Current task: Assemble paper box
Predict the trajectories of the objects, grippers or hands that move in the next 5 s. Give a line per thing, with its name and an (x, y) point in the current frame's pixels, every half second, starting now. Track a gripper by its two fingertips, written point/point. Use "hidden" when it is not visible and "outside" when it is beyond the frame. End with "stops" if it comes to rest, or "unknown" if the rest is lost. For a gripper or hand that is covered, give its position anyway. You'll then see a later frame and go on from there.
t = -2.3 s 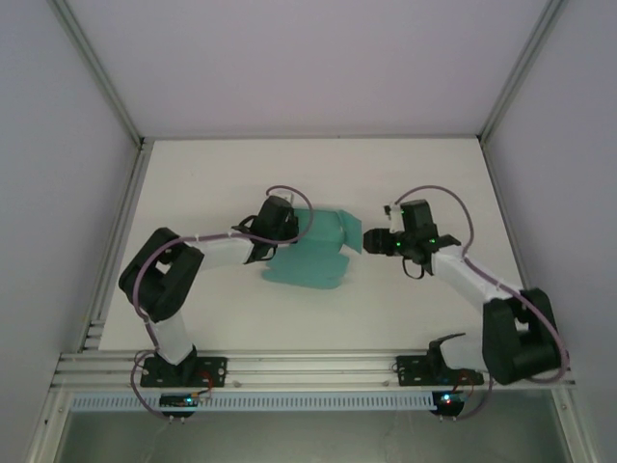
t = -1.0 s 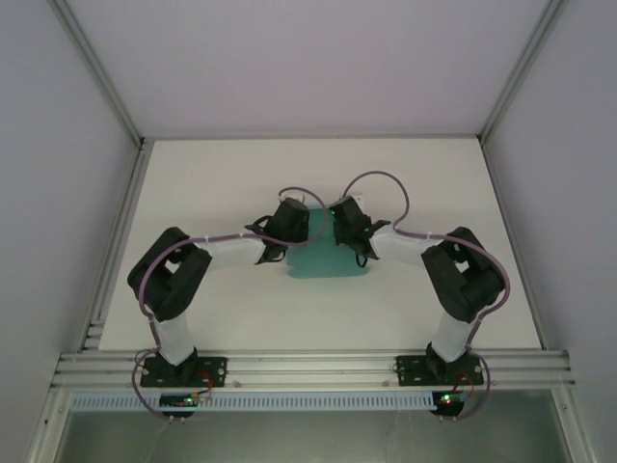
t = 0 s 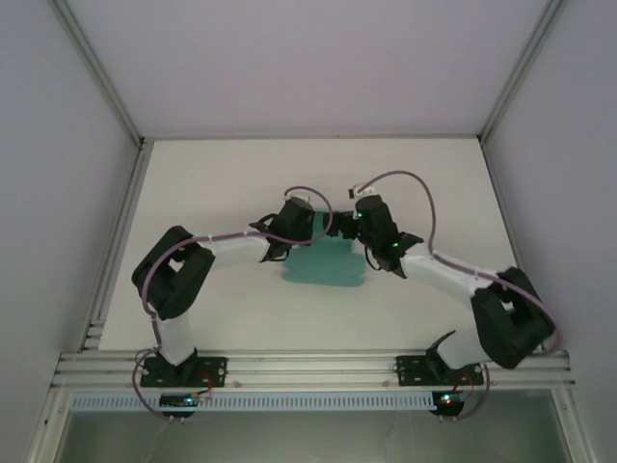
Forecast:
teal paper box: (324, 248) (297, 265) (294, 276) (306, 269) (310, 266) (310, 266) (308, 237) (322, 230) (325, 234) stops
robot's left gripper: (303, 221)/(305, 221) (303, 221)/(304, 222) (311, 247)/(311, 249) (315, 227)/(318, 255) (263, 152)/(294, 174) (194, 227)/(225, 216) (192, 232)/(221, 218) (214, 216)/(244, 210) (275, 198)/(296, 217) (278, 213)/(297, 233) (270, 223)/(292, 240)
robot's right gripper: (328, 215)/(359, 209) (369, 205)/(403, 203) (390, 224)/(423, 227) (390, 227)/(423, 231) (352, 236)/(379, 222) (307, 246)/(311, 227) (317, 237)/(318, 235) (342, 252)/(352, 251) (340, 225)/(371, 209) (349, 215)/(371, 201) (350, 246)/(362, 242)

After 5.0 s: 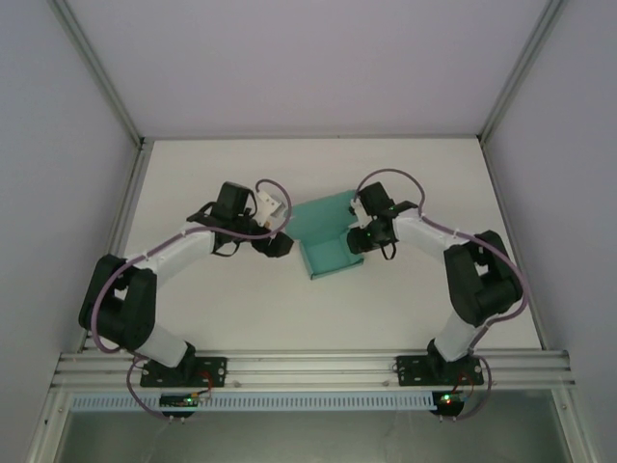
teal paper box: (327, 234) (326, 232) (325, 229) (326, 226) (327, 224) (329, 224) (330, 228) (324, 228) (323, 224) (326, 210) (334, 206)
robot's left gripper: (270, 223)/(292, 240) (278, 213)/(297, 228) (296, 214)/(297, 214) (299, 208)/(300, 208) (299, 209)/(301, 211) (300, 213)/(301, 214) (301, 211)/(301, 212) (297, 206)/(297, 207) (297, 203)/(297, 203) (302, 181)/(302, 182) (309, 186)/(309, 186)
robot's right gripper: (351, 246)/(363, 242) (349, 247)/(354, 245) (351, 246)/(352, 245) (353, 244)/(354, 244) (351, 242)/(364, 239) (345, 225)/(378, 219) (359, 208)/(383, 189) (351, 212)/(362, 197) (355, 212)/(355, 212) (350, 202)/(351, 202) (353, 190)/(354, 190)

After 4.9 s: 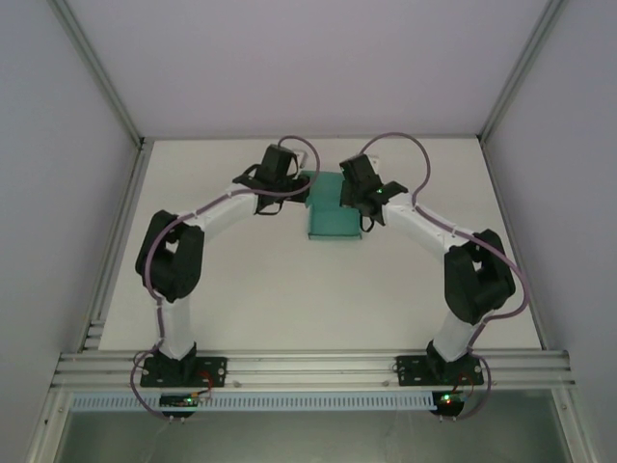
teal paper box: (335, 205) (334, 207) (333, 211) (333, 215) (329, 217) (325, 219) (322, 220) (321, 222) (321, 225) (322, 228) (322, 230)
robot's left gripper: (308, 185)/(308, 185) (312, 187)/(312, 187) (310, 195)/(310, 195) (312, 194)/(312, 194) (308, 211)/(316, 212) (278, 204)/(309, 208) (285, 189)/(309, 181) (298, 212)/(311, 204) (302, 215)/(308, 211) stops
robot's right gripper: (354, 191)/(354, 191) (354, 196)/(355, 197) (353, 203)/(353, 203) (354, 204)/(355, 204) (354, 211)/(355, 211) (349, 214)/(349, 214) (348, 214)/(348, 214) (344, 217)/(345, 217) (339, 246)/(354, 242) (351, 242)/(384, 239) (341, 227)/(355, 230)

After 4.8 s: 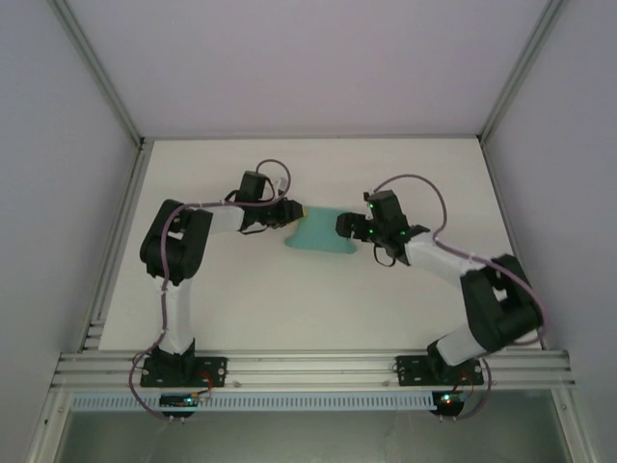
teal paper box: (322, 230) (321, 230) (319, 228) (326, 222) (338, 214) (343, 218) (344, 219) (343, 216) (340, 218) (324, 231) (321, 245)
robot's left gripper: (302, 215)/(306, 213) (302, 214)/(306, 213) (300, 214)/(302, 213) (298, 214)/(300, 212) (288, 190)/(308, 194) (319, 210)/(326, 247) (316, 209)/(322, 239) (317, 207)/(322, 224) (315, 211)/(318, 225) (300, 228)/(301, 241) (302, 240)/(303, 252)
robot's right gripper: (339, 223)/(363, 225) (341, 227)/(351, 230) (331, 224)/(355, 233) (325, 217)/(334, 225) (338, 205)/(344, 211) (357, 211)/(361, 224) (354, 207)/(357, 221) (351, 204)/(355, 221) (363, 184)/(370, 217) (377, 196)/(401, 186) (343, 236)/(356, 220)

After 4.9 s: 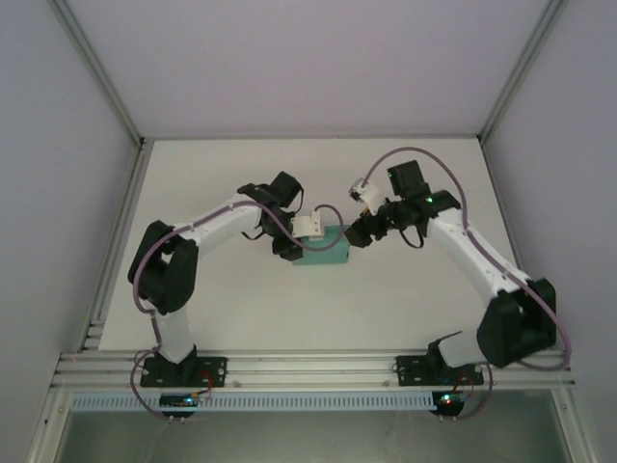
teal paper box: (321, 245) (322, 244) (323, 243) (322, 240) (321, 237) (317, 235) (314, 232) (311, 231) stops
robot's left gripper: (301, 240)/(302, 253) (303, 239)/(304, 251) (303, 239)/(305, 251) (305, 236)/(308, 248) (304, 235)/(308, 246) (301, 216)/(315, 244) (279, 216)/(292, 230) (277, 218)/(280, 220) (281, 219)/(281, 219) stops
robot's right gripper: (345, 234)/(359, 216) (347, 231)/(350, 227) (350, 226)/(350, 226) (348, 222)/(348, 222) (345, 223)/(346, 223) (342, 223)/(342, 223) (337, 221)/(337, 220) (335, 221)/(335, 221) (334, 222)/(334, 222) (333, 224)/(333, 224) (333, 228)/(333, 228)

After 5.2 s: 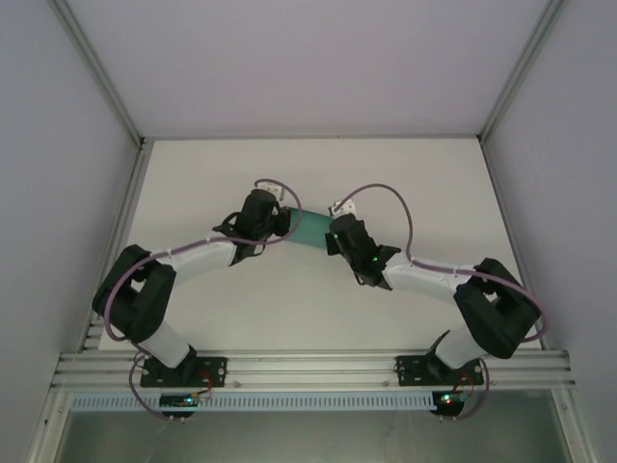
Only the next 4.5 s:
teal paper box: (311, 229) (316, 229) (320, 230) (321, 232) (321, 235) (321, 237) (321, 236) stops
robot's left gripper: (287, 215)/(287, 215) (292, 214)/(292, 214) (296, 213)/(296, 213) (295, 215)/(299, 216) (284, 229)/(303, 238) (275, 218)/(301, 222) (287, 233)/(298, 232) (295, 228)/(295, 228) (281, 220)/(296, 218) (268, 203)/(294, 204)
robot's right gripper: (333, 227)/(333, 227) (331, 231)/(346, 226) (341, 214)/(365, 212) (343, 213)/(364, 214) (344, 215)/(361, 218) (343, 218)/(360, 221) (344, 223)/(356, 226) (347, 223)/(348, 223) (346, 217)/(349, 218) (341, 203)/(358, 203)

